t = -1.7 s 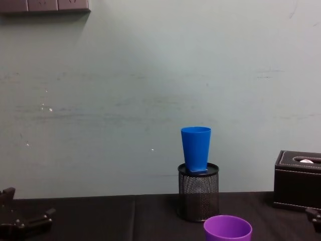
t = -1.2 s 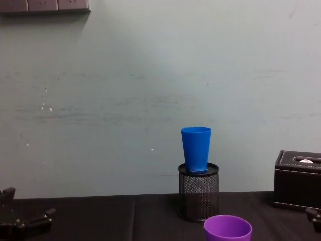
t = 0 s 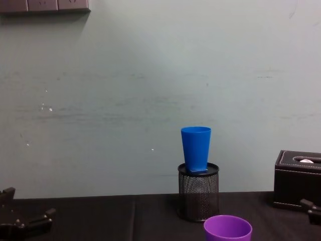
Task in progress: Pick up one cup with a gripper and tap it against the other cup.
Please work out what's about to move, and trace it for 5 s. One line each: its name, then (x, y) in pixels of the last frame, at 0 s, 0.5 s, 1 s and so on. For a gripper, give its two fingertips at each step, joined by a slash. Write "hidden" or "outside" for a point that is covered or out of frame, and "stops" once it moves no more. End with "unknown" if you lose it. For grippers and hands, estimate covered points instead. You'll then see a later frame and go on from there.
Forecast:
robot's right gripper: (303, 205)/outside (298, 238)/outside outside/(302, 238) outside/(275, 237) outside/(258, 233) outside/(240, 227) outside/(231, 223) outside/(230, 220) outside/(230, 221) (205, 240)/(227, 223) (205, 240)/(226, 223)

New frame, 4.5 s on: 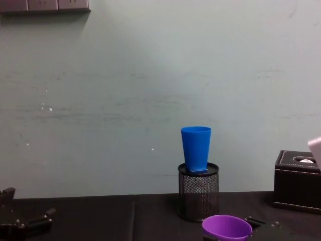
purple plastic cup: (227, 235) (225, 233) (223, 205) (222, 163) (218, 145) (217, 142) stops
robot's right gripper: (205, 240)/(227, 223) (205, 240)/(226, 223) (207, 204)/(227, 190) (201, 143)/(221, 135) (199, 129)/(218, 122) (197, 127)/(217, 119) stops

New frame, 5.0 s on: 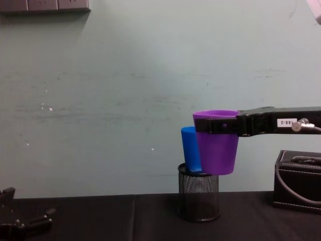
purple plastic cup: (217, 141) (217, 141) (217, 141) (217, 141) (215, 140) (212, 138) (209, 135) (208, 134) (207, 134) (206, 132) (203, 128)
robot's right gripper: (197, 126)/(217, 119) (197, 126)/(217, 119) (197, 126)/(217, 119) (197, 126)/(217, 119) (197, 126)/(217, 119) (196, 126)/(215, 120) (191, 119)/(211, 115) (190, 122)/(209, 118) (192, 120)/(211, 116) (190, 118)/(209, 114) (188, 114)/(207, 111)

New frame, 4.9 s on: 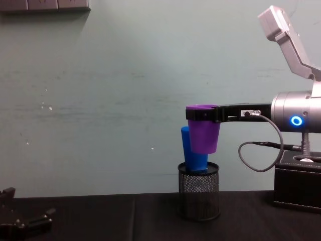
purple plastic cup: (203, 129) (202, 127) (201, 127) (201, 126) (200, 126) (199, 127) (200, 125) stops
robot's right gripper: (188, 115)/(207, 111) (187, 114)/(206, 111) (186, 114)/(205, 111) (186, 111)/(205, 109) (186, 112)/(205, 110) (185, 113)/(204, 111) (186, 110)/(205, 109) stops

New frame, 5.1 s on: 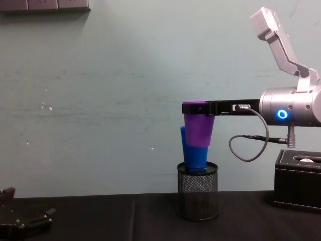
purple plastic cup: (198, 123) (198, 123) (198, 123) (198, 123) (197, 122) (202, 124) (206, 131) (207, 144) (208, 152) (208, 155) (207, 156)
robot's right gripper: (184, 109)/(203, 107) (184, 109)/(203, 107) (184, 109)/(203, 107) (184, 109)/(203, 107) (182, 107)/(201, 105) (186, 107)/(204, 106) (190, 115)/(207, 112) (189, 130)/(206, 123) (189, 137)/(206, 130) stops

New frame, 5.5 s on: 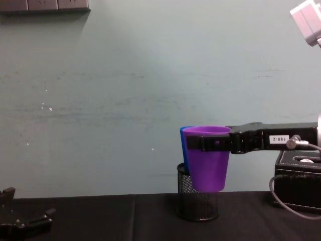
purple plastic cup: (207, 158) (211, 176) (215, 194) (216, 207) (217, 219) (218, 229) (218, 232) (218, 235) stops
robot's right gripper: (188, 143)/(205, 135) (192, 163)/(209, 153) (195, 180)/(211, 168) (196, 206)/(212, 191) (197, 223)/(213, 206) (199, 232)/(215, 214) outside/(215, 225) stops

